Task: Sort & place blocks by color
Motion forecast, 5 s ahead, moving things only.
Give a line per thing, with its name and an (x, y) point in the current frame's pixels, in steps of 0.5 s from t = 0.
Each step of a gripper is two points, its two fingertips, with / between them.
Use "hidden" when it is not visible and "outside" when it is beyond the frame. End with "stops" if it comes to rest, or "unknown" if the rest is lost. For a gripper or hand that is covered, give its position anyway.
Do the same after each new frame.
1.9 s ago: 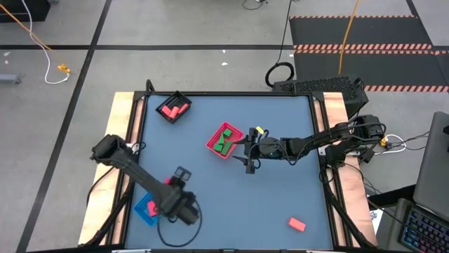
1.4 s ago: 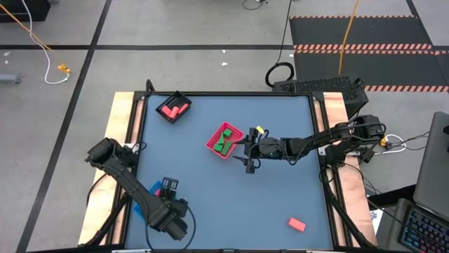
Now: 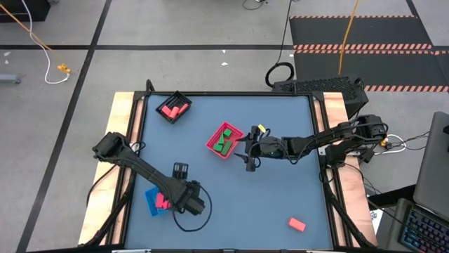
robot's left gripper: (180, 177)/(178, 188) (186, 160)/(184, 170) (162, 147)/(163, 158) (148, 163)/(153, 171) (148, 181)/(152, 190) (144, 176)/(149, 185) (166, 154)/(170, 164) (207, 149)/(209, 160) (217, 148)/(219, 159) (218, 150)/(218, 161) (218, 152)/(218, 163)
robot's right gripper: (233, 153)/(235, 141) (234, 153)/(236, 141) (236, 154)/(237, 142) (235, 153)/(237, 142) (235, 154)/(237, 142) (235, 154)/(237, 142) (235, 153)/(237, 142) (247, 152)/(249, 139) (267, 178)/(267, 167) (282, 201)/(285, 191) (294, 220)/(299, 211)

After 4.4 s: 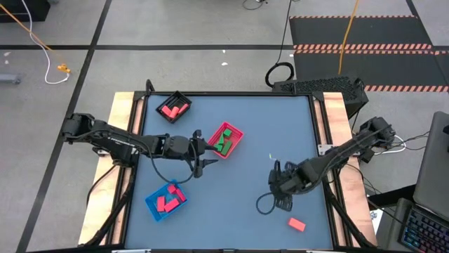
salmon rectangular block: (297, 224) hidden hidden hidden hidden hidden hidden (249, 166) (240, 150) (236, 158) (236, 156)
robot's left gripper: (218, 150)/(218, 161) (218, 152)/(218, 163) (221, 152)/(221, 163) (223, 152)/(224, 162) (223, 153)/(223, 164) (223, 153)/(223, 164) (226, 151)/(226, 162) (229, 135)/(231, 148) (234, 138)/(234, 150) (235, 147)/(234, 160) (234, 151)/(233, 163)
robot's right gripper: (279, 194)/(281, 184) (293, 217)/(299, 208) (293, 231)/(298, 222) (296, 230)/(301, 221) (297, 226)/(301, 217) (299, 225)/(302, 219) (286, 214)/(288, 209) (252, 169)/(254, 163) (240, 150)/(241, 144) (235, 156)/(236, 150) (236, 154)/(236, 147)

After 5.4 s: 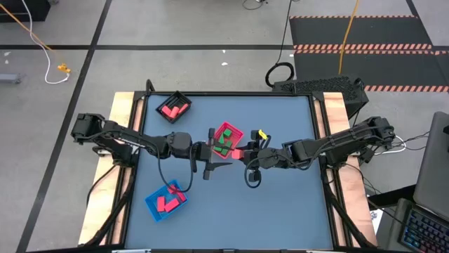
salmon rectangular block: (236, 154) (235, 154) (234, 154) (233, 154) (233, 154) (232, 154) (232, 153) (221, 140) (204, 119) (191, 102) hidden
robot's left gripper: (234, 151)/(232, 163) (233, 146)/(233, 158) (233, 149)/(233, 161) (233, 147)/(233, 160) (233, 147)/(233, 159) (234, 148)/(234, 159) (234, 151)/(234, 158) (233, 147)/(233, 154) (216, 123)/(219, 129) (188, 98)/(193, 101) (172, 92)/(177, 95)

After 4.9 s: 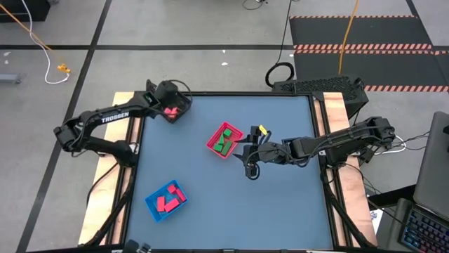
robot's left gripper: (172, 92)/(177, 95) (172, 93)/(184, 100) (203, 107)/(209, 115) (211, 137)/(212, 145) (200, 146)/(200, 148) (187, 146)/(187, 147) (181, 150)/(180, 150) (178, 149)/(178, 149) stops
robot's right gripper: (234, 152)/(235, 141) (234, 152)/(235, 141) (235, 150)/(237, 139) (240, 147)/(242, 138) (261, 147)/(263, 141) (274, 148)/(274, 147) (275, 151)/(275, 151) stops

